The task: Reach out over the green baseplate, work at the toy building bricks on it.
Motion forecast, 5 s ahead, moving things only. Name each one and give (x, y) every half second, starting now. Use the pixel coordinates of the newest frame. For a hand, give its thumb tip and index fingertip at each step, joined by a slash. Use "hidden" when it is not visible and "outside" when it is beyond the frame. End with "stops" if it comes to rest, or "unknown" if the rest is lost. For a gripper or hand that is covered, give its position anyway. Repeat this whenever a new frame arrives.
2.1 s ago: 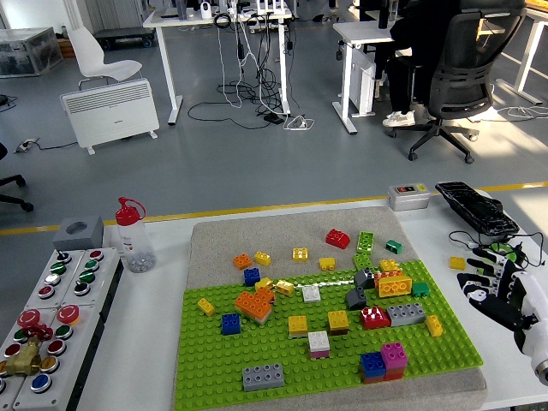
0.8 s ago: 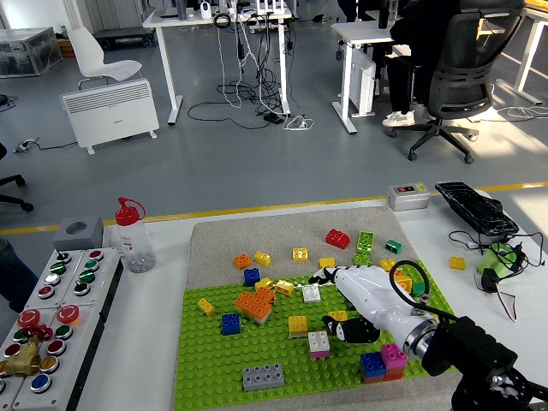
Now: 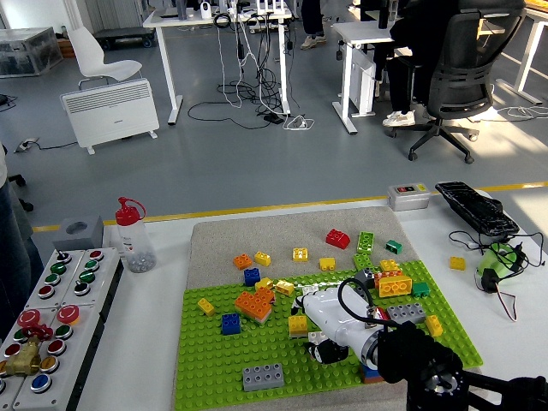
white and magenta brick stack: (319, 345) (319, 345) (319, 345) (319, 345) (319, 345) (319, 346) (319, 341) (318, 333) (341, 323) (366, 337) (369, 347)
white and black robot hand: (307, 346)/(293, 313) (313, 349)/(299, 318) (316, 351)/(303, 321) (319, 353)/(307, 325) (319, 352)/(309, 328) (316, 352)/(309, 332) (315, 348)/(308, 327) (314, 341)/(306, 319) (338, 330)/(330, 308) (363, 346)/(355, 324) (366, 355)/(358, 333)

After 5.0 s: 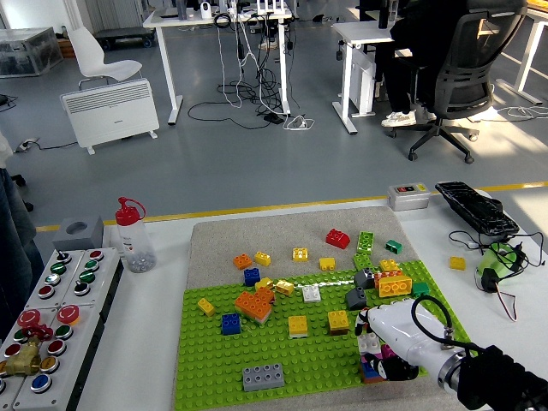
white and magenta brick stack: (369, 347) (375, 341) (373, 341) (361, 350) (364, 352) (370, 352) (372, 353) (373, 354) stops
white and black robot hand: (366, 355)/(358, 333) (373, 349)/(364, 327) (371, 349)/(363, 327) (358, 359)/(350, 337) (362, 361)/(353, 339) (368, 361)/(358, 339) (370, 362)/(361, 340) (371, 362)/(362, 341) stops

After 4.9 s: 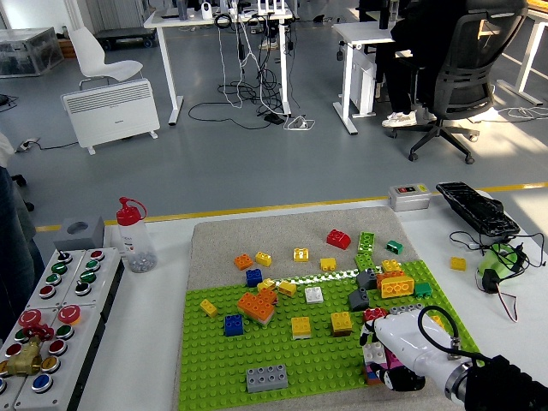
white and magenta brick stack: (375, 357) (378, 355) (382, 356) (386, 354) (393, 356) (387, 341) stops
yellow and brown brick stack: (342, 325) (345, 325) (348, 326) (350, 326) (359, 331) stops
magenta brick: (398, 360) (402, 360) (405, 361) (408, 361) (417, 366) (429, 369) (424, 367) stops
green baseplate: (319, 335) (323, 336) (325, 337) (328, 337) (337, 340) stops
white and black robot hand: (372, 365)/(363, 344) (376, 363)/(366, 342) (379, 363)/(370, 342) (384, 362)/(375, 341) (390, 363)/(382, 342) (409, 343)/(400, 321) (406, 332)/(400, 299) (421, 305)/(418, 276) (456, 277)/(454, 254) (468, 283)/(465, 259) (457, 312)/(447, 286)

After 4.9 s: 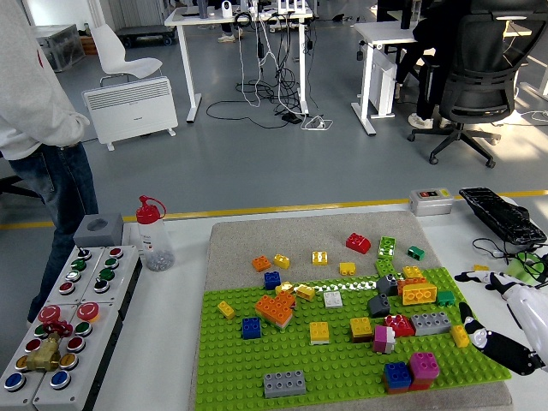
white and black robot hand: (462, 304)/(455, 277) (433, 344)/(418, 323) (416, 366)/(400, 350) (410, 376)/(397, 364) (410, 378)/(398, 368) (409, 379)/(397, 370) (404, 383)/(393, 373) (401, 378)/(389, 367) (395, 343)/(384, 329) (368, 318)/(361, 278) (351, 311)/(341, 270)
human hand on the left: outside outside (176, 158)/(168, 165) (152, 146)/(152, 154) (147, 136)/(153, 146) (149, 137)/(153, 148) (152, 134)/(157, 143) (154, 131)/(160, 140) (156, 129)/(162, 138) (159, 125)/(165, 133) (157, 135)/(147, 143)

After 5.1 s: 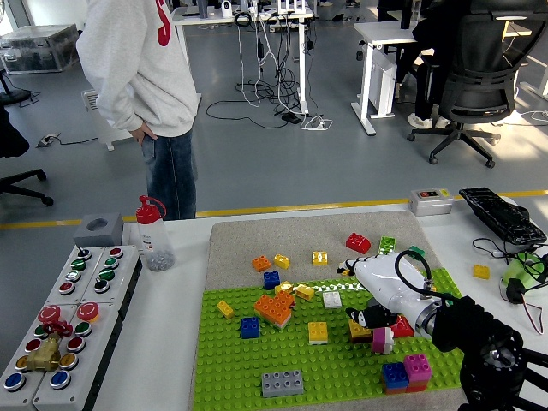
yellow and brown brick stack: (360, 331) (360, 331) (360, 331) (360, 331) (360, 331) (359, 330) (358, 329) (359, 320) (375, 316) (408, 326) (441, 327)
white and black robot hand: (348, 310)/(337, 271) (343, 321)/(337, 289) (350, 334)/(345, 302) (354, 341)/(350, 310) (354, 344)/(352, 315) (357, 343)/(354, 316) (359, 341)/(354, 315) (359, 331)/(355, 307) (374, 327)/(372, 302) (407, 338)/(405, 312) (438, 340)/(439, 314)
human hand on the left: (157, 138)/(142, 146) (108, 141)/(110, 151) outside outside (143, 200)/(142, 214) (179, 208)/(176, 222) (230, 243)/(220, 267) (248, 264)/(234, 293) (250, 265)/(235, 292) stops
human hand on the right: outside outside (188, 134)/(190, 140) (232, 169)/(236, 173) (248, 188)/(255, 196) (291, 229)/(310, 247) (316, 258)/(343, 280) stops

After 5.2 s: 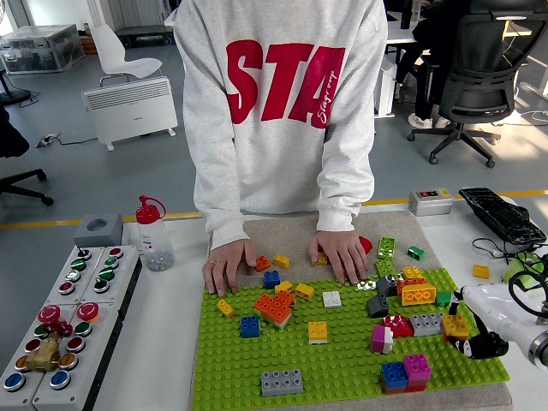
white and magenta brick stack: (382, 340) (382, 340) (382, 340) (382, 340) (379, 332) (374, 321) (370, 313) stops
yellow and brown brick stack: (454, 328) (445, 316) (443, 326) (438, 329) (430, 332) (419, 328) (406, 319) (391, 315) (392, 311) (412, 307) (420, 309)
magenta brick: (417, 369) (417, 369) (417, 369) (417, 369) (413, 360) (406, 346) (400, 337) stops
green baseplate: (337, 340) (337, 340) (337, 340) (337, 340) (336, 333) (333, 322) (330, 313) stops
white and black robot hand: (451, 341)/(452, 314) (444, 328)/(445, 301) (441, 337)/(441, 312) (436, 340)/(436, 315) (428, 343)/(428, 318) (418, 339)/(417, 314) (405, 330)/(404, 304) (390, 327)/(389, 301) (391, 323)/(389, 297) (410, 319)/(409, 292) (419, 321)/(418, 295)
human hand on the left: (253, 265)/(235, 292) (253, 265)/(235, 292) (253, 265)/(235, 292) (247, 259)/(235, 290) (247, 252)/(235, 283) (250, 246)/(235, 275) (250, 242)/(234, 269) (250, 241)/(233, 265) (249, 242)/(232, 266) (248, 244)/(230, 270) (246, 244)/(230, 271)
human hand on the right: (314, 261)/(342, 283) (314, 261)/(342, 283) (314, 261)/(342, 283) (314, 261)/(342, 283) (313, 257)/(339, 277) (311, 250)/(336, 270) (309, 244)/(334, 263) (307, 242)/(332, 260) stops

